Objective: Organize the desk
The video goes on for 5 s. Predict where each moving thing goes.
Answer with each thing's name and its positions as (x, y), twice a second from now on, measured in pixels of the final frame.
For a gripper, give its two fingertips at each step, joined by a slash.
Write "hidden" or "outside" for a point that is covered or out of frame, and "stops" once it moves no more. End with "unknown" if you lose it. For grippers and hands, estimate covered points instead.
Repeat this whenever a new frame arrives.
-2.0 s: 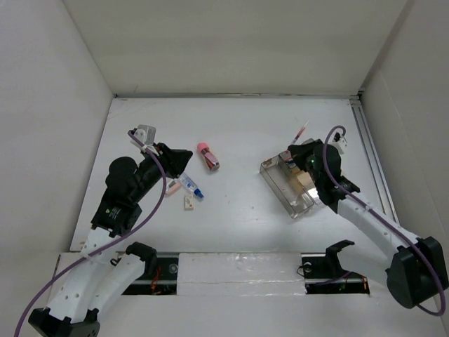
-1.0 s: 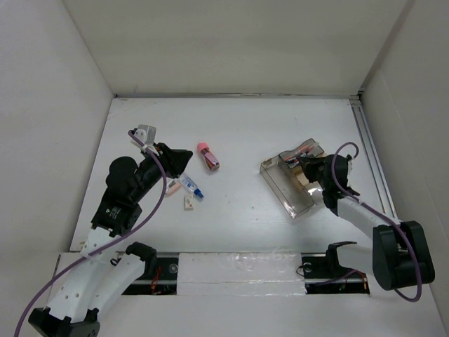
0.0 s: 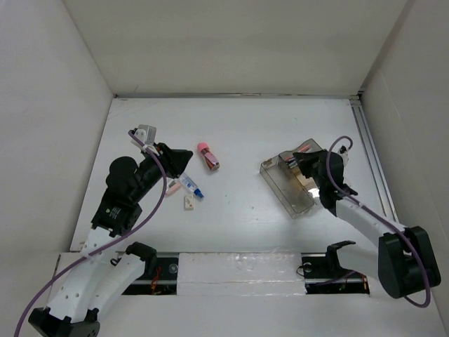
tube with pink cap: (208, 157) (208, 157) (202, 158) (202, 160) (239, 137) (314, 169) (318, 174) (319, 172) (317, 170) (314, 173) (313, 174)
robot's left gripper: (187, 150)/(191, 151) (178, 148)/(182, 148) (176, 148)/(179, 148) (176, 148)/(179, 148) (177, 148)/(180, 149) (179, 149)/(183, 149) (181, 149)/(184, 149) (181, 149)/(184, 149) (181, 149)/(184, 149) (181, 149)/(184, 149) (174, 148)/(177, 147)
robot's right gripper: (293, 153)/(293, 153) (212, 149)/(219, 150) (201, 160)/(215, 159) (202, 168)/(214, 167) (235, 145)/(245, 148) (309, 175)/(310, 183) (312, 177)/(312, 188) (314, 173)/(314, 184) (311, 168)/(311, 181) (309, 162)/(309, 171) (228, 156)/(228, 156)

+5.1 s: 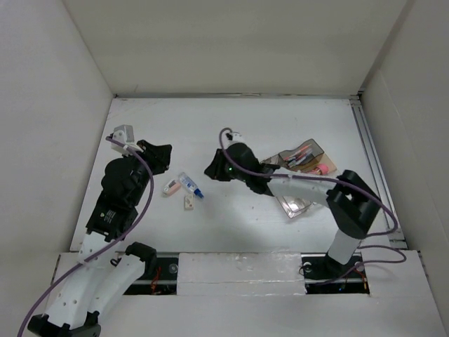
clear glue bottle with blue cap: (191, 185) (191, 185) (191, 184) (216, 175) (277, 168) (282, 172) (285, 183) stops
robot's left gripper: (166, 145)/(170, 145) (160, 146)/(164, 144) (163, 146)/(167, 144) (165, 146)/(169, 145) (167, 146)/(170, 145) (168, 146)/(171, 145) (168, 146)/(171, 145) (170, 146)/(174, 145) (175, 150)/(179, 149) (166, 146)/(169, 145) (155, 144)/(159, 143)
robot's right gripper: (206, 170)/(210, 171) (190, 186)/(200, 183) (186, 188)/(192, 187) (215, 169)/(221, 168) (276, 171)/(283, 172) (278, 176)/(285, 177) (277, 178)/(289, 179) (279, 161)/(279, 161) (238, 178)/(243, 177) (177, 218)/(190, 210) (183, 209)/(196, 203)

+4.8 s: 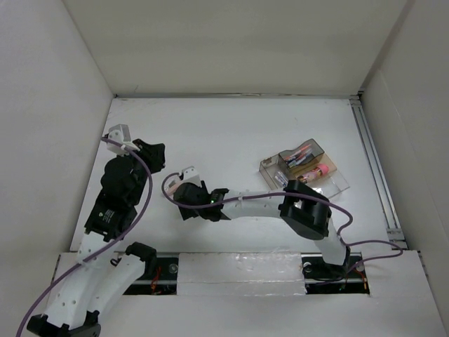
pink mini stapler: (172, 187) (172, 187) (172, 187) (172, 187) (172, 187) (172, 187) (172, 187) (172, 187) hidden (327, 170) (334, 182)
robot's left gripper: (158, 144)/(162, 143) (157, 144)/(161, 143) (164, 144)/(168, 143) (168, 144)/(172, 143) (166, 144)/(172, 143) (152, 146)/(161, 142) (139, 148)/(149, 141) (140, 148)/(150, 142) (142, 147)/(152, 141) (146, 146)/(157, 141) (151, 145)/(162, 140)
robot's right gripper: (184, 209)/(198, 203) (186, 205)/(191, 204) (298, 162)/(302, 166) (334, 179)/(336, 184) (323, 172)/(328, 181) (228, 173)/(235, 173) (176, 200)/(192, 192) (163, 193)/(180, 184) (170, 192)/(184, 184) (276, 135)/(289, 144) (332, 171)/(338, 186)

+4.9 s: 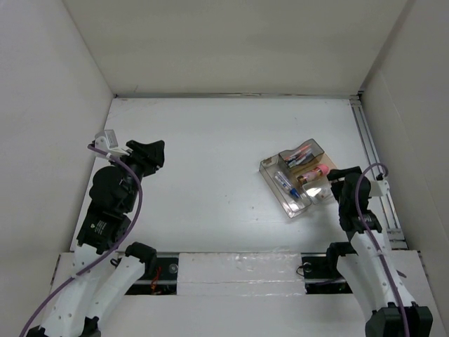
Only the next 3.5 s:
pink mini stapler: (335, 182) (326, 187) (322, 190) hidden (322, 190) stops
robot's left gripper: (151, 145)/(162, 140) (151, 144)/(162, 140) (155, 144)/(166, 140) (160, 144)/(171, 141) (162, 144)/(174, 141) stops
robot's right gripper: (332, 171)/(339, 185) (326, 171)/(334, 189) (326, 150)/(335, 164) (271, 168)/(271, 168) (178, 214)/(178, 214) (184, 208)/(184, 208) (185, 209)/(185, 209) (184, 212)/(184, 212)

